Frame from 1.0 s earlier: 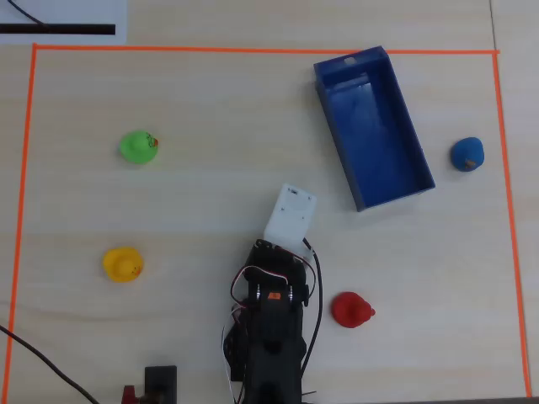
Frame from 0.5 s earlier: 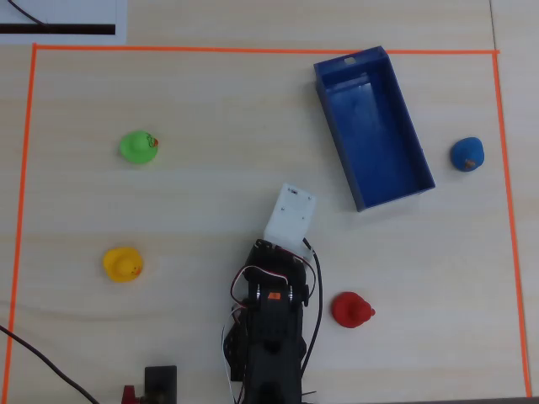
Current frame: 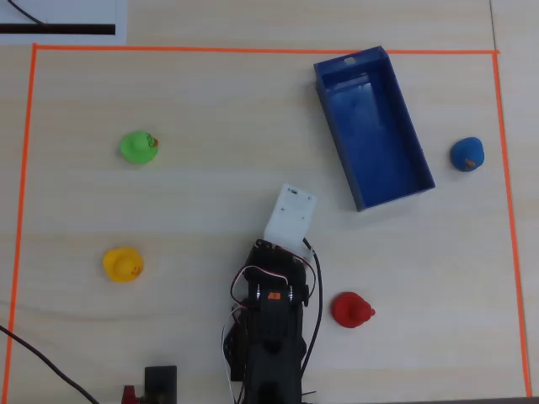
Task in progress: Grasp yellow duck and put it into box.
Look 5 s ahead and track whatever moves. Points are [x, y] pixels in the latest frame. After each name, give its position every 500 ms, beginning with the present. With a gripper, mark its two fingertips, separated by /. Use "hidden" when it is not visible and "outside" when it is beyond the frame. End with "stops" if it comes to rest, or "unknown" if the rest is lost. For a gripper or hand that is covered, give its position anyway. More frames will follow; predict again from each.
yellow rubber duck: [123, 263] [123, 263] [123, 263] [123, 263] [123, 263] [123, 263] [123, 263] [123, 263] [123, 263] [122, 263] [188, 213]
gripper: [273, 250]/[273, 250] [273, 250]/[273, 250] [273, 250]/[273, 250] [271, 250]/[271, 250] [276, 236]/[236, 219] [205, 257]/[153, 258] [172, 260]/[121, 260] [166, 275]/[115, 275] [153, 276]/[103, 275] [146, 270]/[96, 266] [147, 271]/[132, 269]

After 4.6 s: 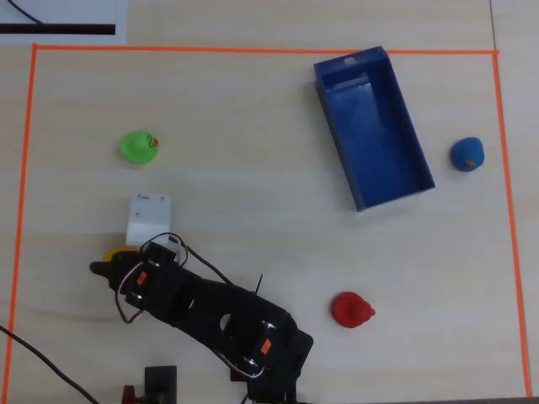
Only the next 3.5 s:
yellow rubber duck: [122, 263] [204, 200] [286, 137] [348, 112] [379, 142] [386, 155] [386, 163] [386, 171]
gripper: [147, 270]/[99, 265] [146, 270]/[138, 269] [184, 189]/[178, 187] [387, 140]/[383, 136] [394, 164]/[388, 158] [348, 174]/[343, 168] [264, 248]/[264, 248] [266, 249]/[266, 249]

